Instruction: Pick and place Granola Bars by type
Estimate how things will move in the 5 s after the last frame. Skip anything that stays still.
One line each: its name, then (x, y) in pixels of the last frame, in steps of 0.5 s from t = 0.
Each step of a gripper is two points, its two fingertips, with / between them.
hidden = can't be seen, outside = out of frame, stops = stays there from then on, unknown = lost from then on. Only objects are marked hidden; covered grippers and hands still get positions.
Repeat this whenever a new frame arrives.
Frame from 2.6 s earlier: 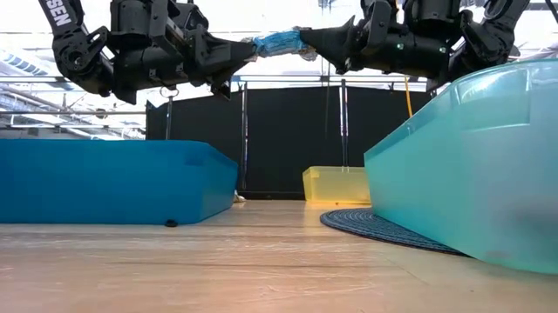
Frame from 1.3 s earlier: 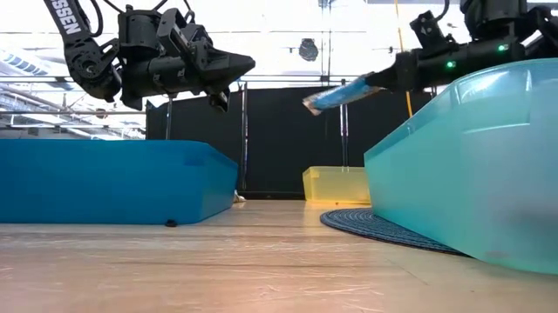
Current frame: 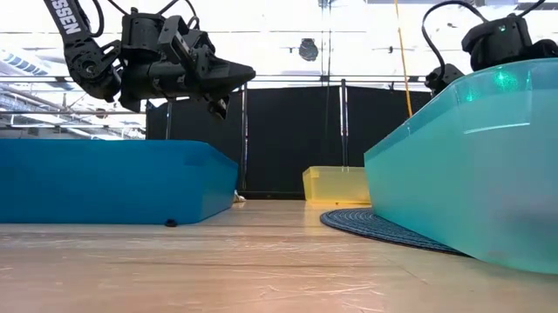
yellow wrapped granola bar: (230, 197) (230, 197) (230, 197) (230, 197) (230, 197) (230, 197) (230, 197) (230, 197) (231, 196) (236, 190) (251, 170)
robot's left gripper: (254, 73)/(253, 71) (254, 73)/(253, 72) (254, 73)/(253, 72) (254, 78)/(253, 76) (254, 82)/(253, 80) (262, 92)/(262, 91) (237, 140)/(239, 140) (228, 160)/(236, 159) (216, 197)/(231, 198) (223, 193)/(234, 192) (238, 175)/(238, 175)
robot's right gripper: (417, 132)/(417, 132) (418, 133)/(418, 133) (417, 134)/(420, 132) (405, 134)/(414, 131) (373, 100)/(373, 104) (374, 119)/(374, 122) (379, 142)/(378, 143) stops

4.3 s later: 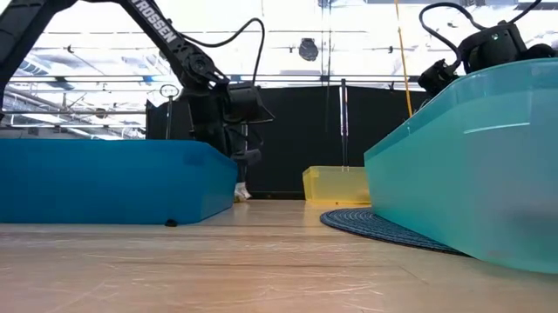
yellow wrapped granola bar: (234, 194) (240, 183) (278, 138) (313, 101) (330, 89) (347, 77) (345, 81) (346, 87) (349, 88) hidden hidden
robot's left gripper: (216, 200)/(232, 201) (232, 186)/(233, 186) (256, 145)/(256, 145) (314, 94)/(314, 94) (336, 85)/(336, 85) (337, 87)/(337, 87) (335, 94)/(335, 94) (333, 98)/(333, 98) (294, 61)/(295, 59) (280, 38)/(280, 35) (272, 36)/(272, 33)
robot's right gripper: (379, 142)/(378, 143) (379, 143)/(378, 144) (378, 140)/(378, 142) (374, 115)/(373, 118) (375, 79)/(376, 83) (370, 70)/(372, 81) (349, 77)/(351, 86) (349, 88)/(350, 88) (366, 88)/(366, 88) (383, 131)/(383, 131) (379, 131)/(382, 132)

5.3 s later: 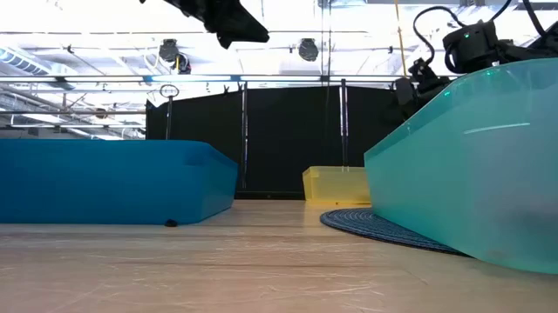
robot's left gripper: (269, 38)/(268, 34) (201, 54)/(199, 51) (154, 75)/(151, 71) (148, 89)/(145, 86) stops
robot's right gripper: (373, 120)/(381, 125) (383, 93)/(386, 103) (421, 70)/(419, 81) (425, 87)/(424, 96) (424, 121)/(431, 125) (425, 125)/(433, 130) stops

